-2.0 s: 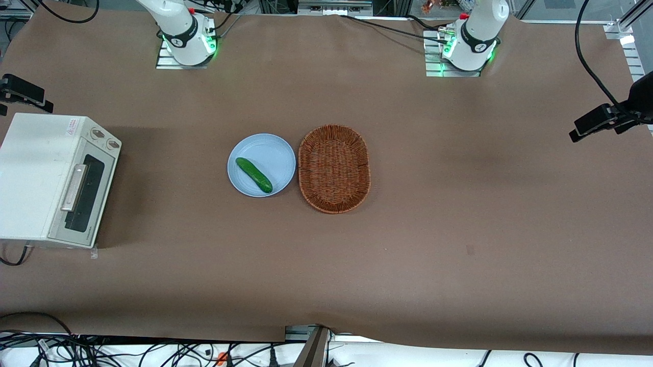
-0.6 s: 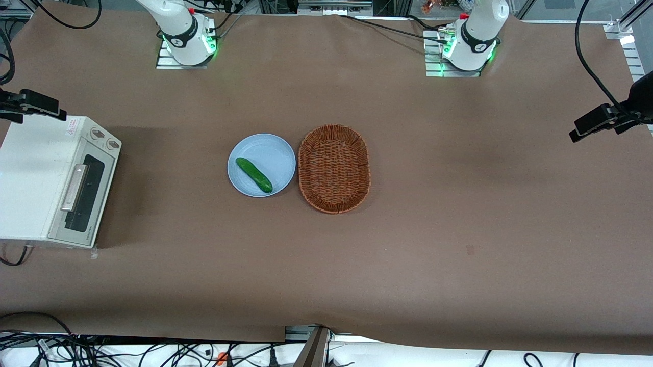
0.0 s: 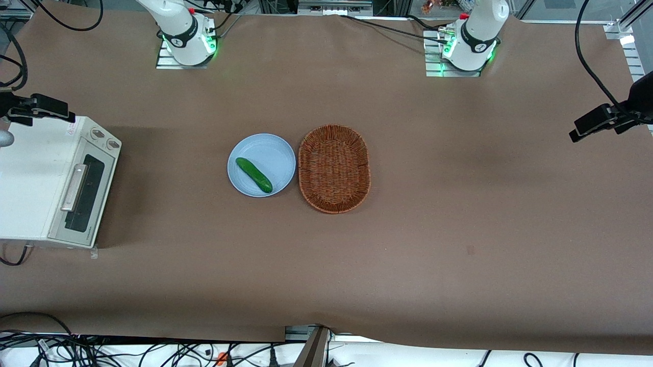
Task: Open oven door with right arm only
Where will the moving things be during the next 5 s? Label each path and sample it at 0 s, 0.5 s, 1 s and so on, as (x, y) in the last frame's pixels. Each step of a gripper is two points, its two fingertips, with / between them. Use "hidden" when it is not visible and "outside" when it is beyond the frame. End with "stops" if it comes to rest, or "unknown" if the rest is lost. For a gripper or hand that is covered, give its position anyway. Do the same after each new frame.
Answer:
toaster oven door: (84, 195) (84, 195) (84, 195) (84, 195) (84, 195) (84, 195) (84, 195) (84, 195) (86, 195) (89, 194) (98, 194)
gripper: (34, 122)/(73, 119) (70, 131)/(91, 128) (110, 141)/(110, 141) (105, 155)/(105, 155) (79, 165)/(79, 165) (68, 169)/(68, 169) (72, 174)/(72, 174) (73, 175)/(74, 175) (77, 176)/(78, 176) (85, 177)/(86, 177) (108, 182)/(108, 182)

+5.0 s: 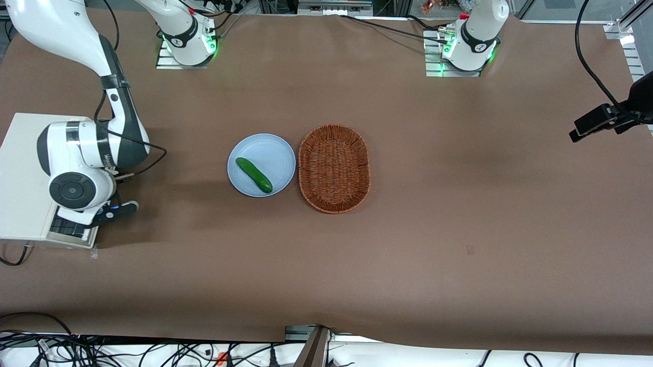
toaster oven door: (98, 194) (115, 197) (126, 200) stops
gripper: (109, 182)/(109, 182) (141, 193)/(141, 193) (157, 199)/(157, 199) (159, 199)/(159, 199) (166, 196)/(166, 196) (166, 196)/(167, 196) (143, 194)/(161, 194) (113, 184)/(145, 181) (88, 167)/(122, 163) (54, 134)/(93, 129) (31, 105)/(74, 100)

